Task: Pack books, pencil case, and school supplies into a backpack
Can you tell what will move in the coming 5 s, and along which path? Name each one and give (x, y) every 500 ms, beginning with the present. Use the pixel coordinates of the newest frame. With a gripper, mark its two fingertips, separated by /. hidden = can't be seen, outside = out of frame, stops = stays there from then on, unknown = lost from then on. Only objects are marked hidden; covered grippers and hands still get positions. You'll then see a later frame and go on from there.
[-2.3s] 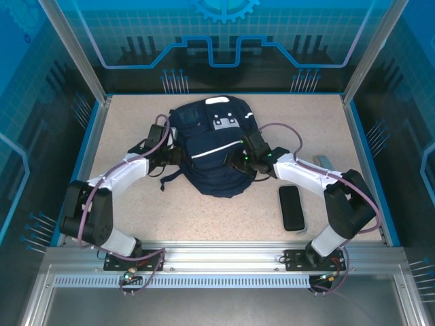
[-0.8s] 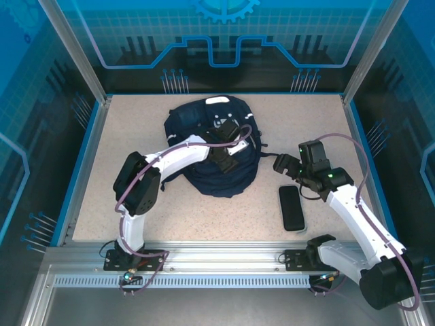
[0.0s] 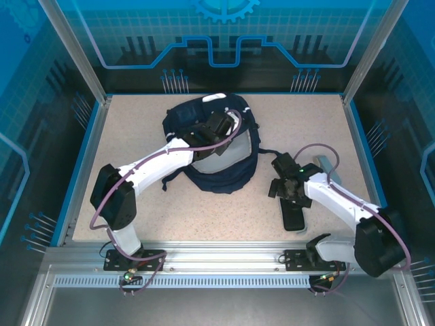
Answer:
black pencil case: (292, 208) (280, 200) (274, 196) (269, 191) (266, 180) (258, 165) (244, 149) (235, 141) (233, 144) (231, 147) hidden
right gripper: (271, 196)/(307, 206) (263, 194)/(293, 201) (257, 201)/(289, 205) (254, 205)/(285, 208) (256, 192)/(278, 198) (251, 176)/(268, 178) (236, 160)/(255, 160) (227, 152)/(246, 151) (227, 157)/(244, 156) (226, 163)/(243, 161) (225, 152)/(238, 150)

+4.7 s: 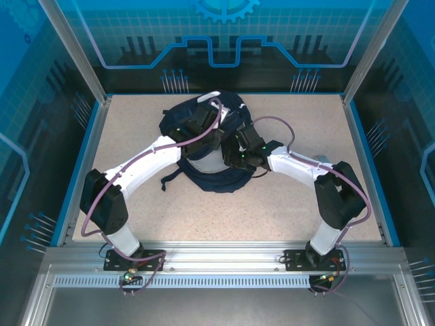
navy blue backpack: (209, 141) (209, 141) (210, 141) (216, 143) (232, 149) (236, 151) (237, 151) (236, 150) (225, 146) (217, 144) (217, 144)
left gripper: (218, 144)/(215, 147) (219, 144)/(215, 147) (220, 144)/(216, 147) (239, 147)/(236, 151) (268, 147)/(264, 156) (223, 148)/(223, 157) (212, 155)/(205, 168) (212, 159)/(206, 168) (205, 159)/(202, 164) (201, 159)/(197, 164) (200, 159)/(197, 164)
right gripper: (225, 160)/(240, 160) (226, 146)/(237, 143) (232, 146)/(241, 139) (253, 161)/(255, 161) (266, 173)/(264, 178) (250, 174)/(248, 181) (241, 174)/(240, 182) (238, 176)/(237, 184) (234, 171)/(233, 178) (219, 172)/(220, 178) (207, 180)/(209, 186)

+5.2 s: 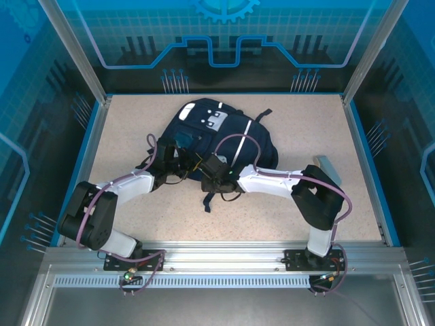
right gripper: (203, 183)/(205, 189) (205, 181)/(207, 186) (208, 181)/(209, 185) (223, 183)/(224, 186) (233, 184)/(236, 188) (211, 182)/(214, 187) (205, 183)/(208, 187) (207, 183)/(210, 186) (206, 183)/(208, 186) (209, 183)/(212, 185) (238, 179)/(241, 182)

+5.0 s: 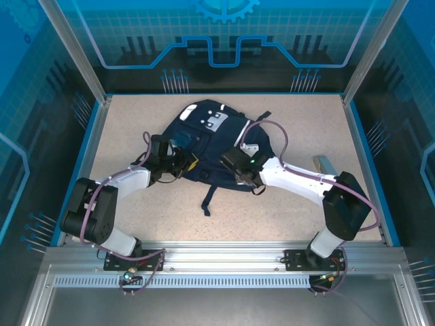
navy blue backpack: (217, 146) (209, 145) (194, 143) (194, 143) (194, 143) (194, 143) (219, 147) stops
left gripper: (197, 160)/(194, 165) (179, 147)/(171, 163) (172, 156)/(164, 177) (177, 156)/(171, 174) (180, 161)/(176, 170) (180, 162)/(177, 169) (188, 156)/(184, 162) (183, 154)/(175, 170) (188, 157)/(179, 173) (189, 162)/(184, 171) (189, 165)/(185, 170)
right gripper: (238, 179)/(241, 182) (224, 179)/(227, 184) (188, 177)/(192, 181) (188, 177)/(192, 182) (194, 181)/(198, 186) (221, 168)/(224, 173) (228, 183)/(232, 190) (206, 182)/(210, 189) (201, 182)/(205, 189) (212, 185)/(216, 192) (236, 175)/(239, 181)

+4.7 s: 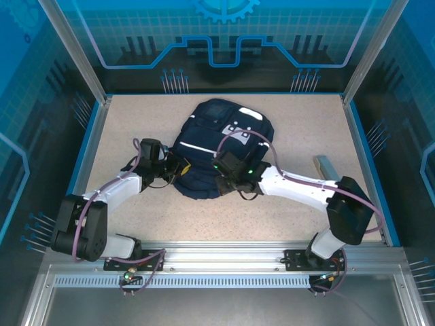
left gripper: (190, 164)/(186, 170) (188, 165)/(185, 170) (185, 166)/(181, 171) (181, 166)/(178, 172) (181, 166)/(177, 172) (181, 166)/(177, 172) (181, 166)/(177, 172) (181, 166)/(178, 172) (186, 168)/(183, 174) (196, 173)/(194, 180) (206, 178)/(205, 185)
right gripper: (219, 187)/(222, 194) (247, 167)/(250, 173) (237, 165)/(240, 172) (226, 162)/(229, 171) (220, 162)/(224, 170) (220, 172)/(224, 179) (220, 180)/(225, 186) (218, 182)/(225, 189) (217, 181)/(227, 191) (219, 176)/(227, 185) (221, 171)/(227, 179)

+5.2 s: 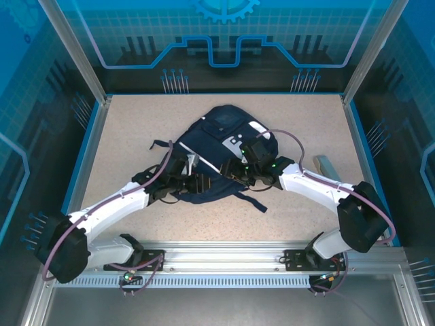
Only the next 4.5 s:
navy blue backpack: (222, 155) (222, 155) (222, 154) (228, 148) stops
left gripper: (210, 180)/(209, 187) (213, 183)/(212, 190) (210, 182)/(209, 188) (197, 173)/(196, 179) (217, 171)/(216, 178) (228, 173)/(228, 181) (230, 172)/(230, 179) (230, 170)/(230, 175) (229, 170)/(229, 176) (214, 174)/(213, 179)
right gripper: (222, 168)/(228, 177) (221, 170)/(231, 181) (224, 169)/(229, 176) (240, 160)/(242, 164) (237, 155)/(241, 161) (237, 160)/(244, 167) (238, 160)/(244, 167) (237, 158)/(243, 164) (237, 158)/(243, 164) (243, 159)/(246, 164)

